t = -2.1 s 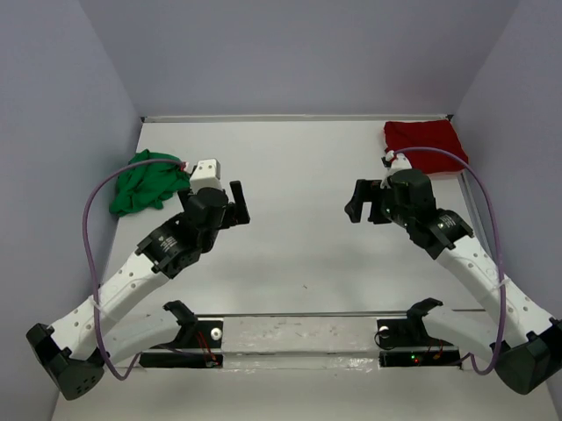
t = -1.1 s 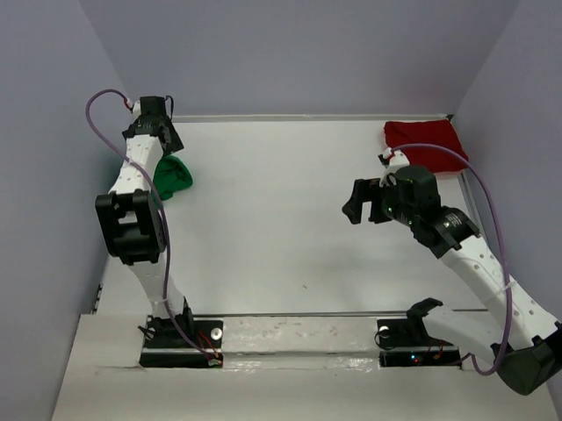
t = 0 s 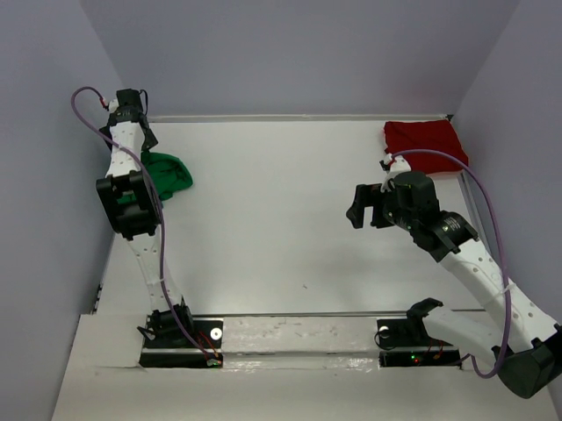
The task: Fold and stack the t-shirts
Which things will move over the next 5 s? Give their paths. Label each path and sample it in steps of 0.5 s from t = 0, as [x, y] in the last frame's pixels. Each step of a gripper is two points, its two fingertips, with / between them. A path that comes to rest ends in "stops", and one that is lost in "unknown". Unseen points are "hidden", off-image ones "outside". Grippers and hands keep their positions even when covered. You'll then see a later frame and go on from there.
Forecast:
green t-shirt: [148, 182] [148, 182] [148, 181] [167, 168] [190, 151] [240, 185] [210, 205] [185, 175] [143, 214] [184, 210] [205, 187]
robot's left gripper: [122, 161]/[144, 151] [137, 170]/[158, 161] [146, 163]/[160, 157] [153, 159]/[153, 159] [197, 83]/[197, 83] [181, 85]/[181, 85] [169, 38]/[169, 38] [104, 64]/[104, 64] [50, 88]/[50, 88] [197, 52]/[197, 52] [288, 118]/[288, 118]
robot's right gripper: [348, 211]/[376, 207] [347, 213]/[375, 209] [346, 215]/[374, 210] [344, 217]/[371, 213] [342, 219]/[369, 215] [353, 214]/[380, 213] [341, 192]/[369, 190] [342, 196]/[370, 194] [339, 201]/[367, 198] [343, 202]/[371, 200] [342, 205]/[371, 203]

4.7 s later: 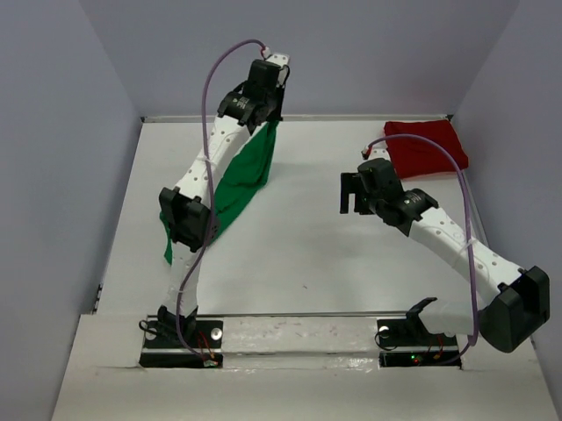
green t-shirt: [224, 191] [191, 183] [158, 175] [126, 208] [197, 197] [243, 189] stops
robot's left gripper: [273, 110]/[273, 110] [265, 94]/[265, 94] [69, 73]/[69, 73] [36, 73]/[36, 73] [293, 91]/[310, 95] [241, 67]/[280, 69] [211, 152]/[243, 150] [199, 151]/[231, 146] [201, 155]/[233, 149] [194, 157]/[226, 151] [190, 156]/[223, 150]
robot's right gripper: [344, 201]/[372, 200] [336, 209]/[365, 206] [359, 185]/[359, 185] [369, 164]/[369, 164] [379, 165]/[379, 165] [366, 170]/[366, 170] [308, 212]/[327, 207] [275, 228]/[284, 223] [264, 224]/[275, 218] [270, 216]/[281, 210] [272, 219]/[283, 215]

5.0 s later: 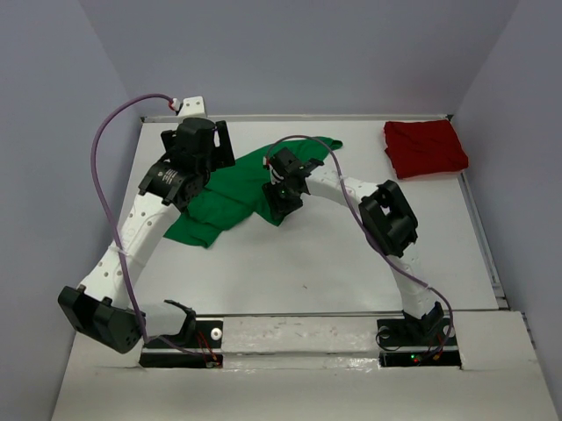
green t-shirt: [243, 189] [243, 189] [243, 189] [243, 189] [243, 189] [265, 192] [281, 194] stops
robot's left gripper: [190, 156]/[223, 150] [191, 156]/[225, 150] [192, 156]/[225, 150] [192, 157]/[225, 151] [189, 166]/[222, 161] [195, 187]/[225, 183] [199, 190]/[228, 187] [199, 212]/[226, 207] [192, 223]/[215, 212] [195, 221]/[212, 211] [196, 223]/[210, 213]
robot's right gripper: [272, 219]/[283, 215] [272, 218]/[283, 213] [271, 226]/[282, 221] [271, 224]/[273, 223] [278, 220]/[278, 220] [334, 154]/[334, 154] [359, 133]/[359, 133] stops

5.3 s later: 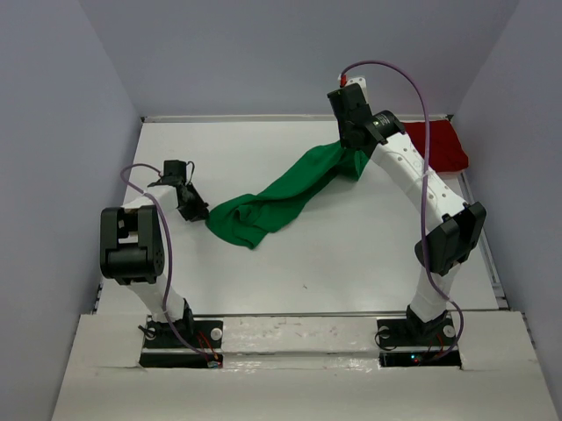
green t-shirt: [284, 194] [284, 194] [286, 156] [320, 149] [290, 158] [268, 160] [281, 135] [261, 188] [254, 165] [251, 120] [227, 197]
robot's left gripper: [206, 217]/[208, 216] [201, 215]/[201, 215] [160, 129]/[160, 129] [149, 113]/[149, 113] [116, 50]/[116, 50] [166, 44]/[166, 44] [118, 70]/[118, 70] [122, 72]/[122, 72] [188, 42]/[188, 42] [157, 42]/[157, 42] [115, 91]/[115, 91]
robot's right gripper: [358, 136]/[358, 136] [358, 136]/[358, 136] [397, 96]/[397, 96] [486, 77]/[486, 77] [443, 78]/[443, 78] [398, 71]/[398, 71] [443, 84]/[443, 84] [433, 90]/[433, 90] [386, 70]/[386, 70] [419, 63]/[419, 63] [393, 102]/[393, 102]

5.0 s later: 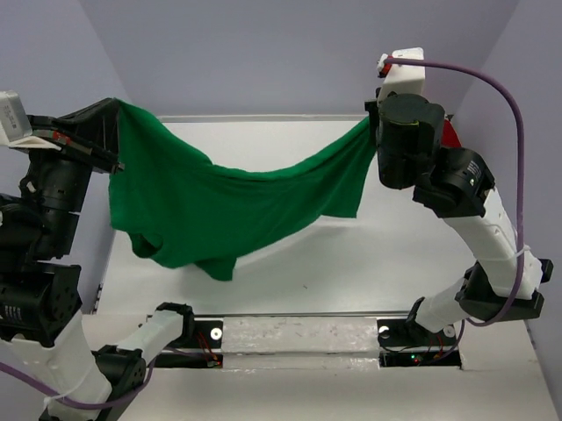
green t-shirt: [227, 200] [245, 202] [258, 180] [281, 154] [276, 112] [241, 185] [247, 203] [271, 184] [276, 169] [276, 155] [283, 156]
robot's left gripper: [120, 92]/[120, 92] [149, 72]/[149, 72] [146, 70]/[146, 70] [203, 55]/[203, 55] [194, 44]/[194, 44] [94, 92]/[94, 92] [163, 92]/[163, 92] [213, 98]/[213, 98] [198, 69]/[198, 69] [195, 80]/[195, 80] [161, 39]/[161, 39]
robot's right gripper: [393, 104]/[393, 104] [370, 97]/[370, 97] [391, 86]/[391, 86] [356, 78]/[356, 78] [379, 68]/[379, 68] [402, 97]/[402, 97] [400, 115]/[400, 115] [351, 112]/[351, 112] [356, 58]/[356, 58] [376, 90]/[376, 90] [415, 37]/[415, 37]

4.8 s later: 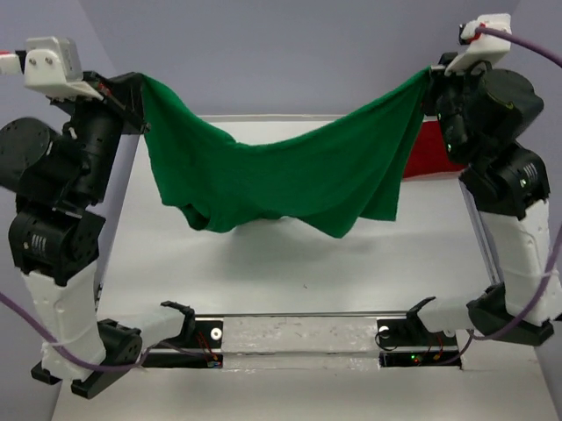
green t-shirt: [283, 169] [284, 135] [283, 119] [280, 141] [278, 162] [261, 165] [258, 189] [279, 196] [280, 187] stops
robot's left gripper: [147, 67]/[147, 67] [184, 64]/[184, 64] [177, 34]/[177, 34] [164, 24]/[164, 24] [190, 36]/[190, 36] [138, 45]/[138, 45] [136, 32]/[136, 32] [216, 87]/[216, 87] [205, 112]/[225, 110] [196, 105]/[224, 101] [234, 165]/[264, 164]
robot's right gripper: [424, 66]/[424, 66] [394, 59]/[394, 59] [408, 51]/[408, 51] [415, 41]/[415, 41] [377, 61]/[377, 61] [380, 65]/[380, 65] [383, 45]/[383, 45] [352, 88]/[352, 88] [352, 113]/[354, 112] [353, 129]/[378, 122] [361, 162]/[377, 161]

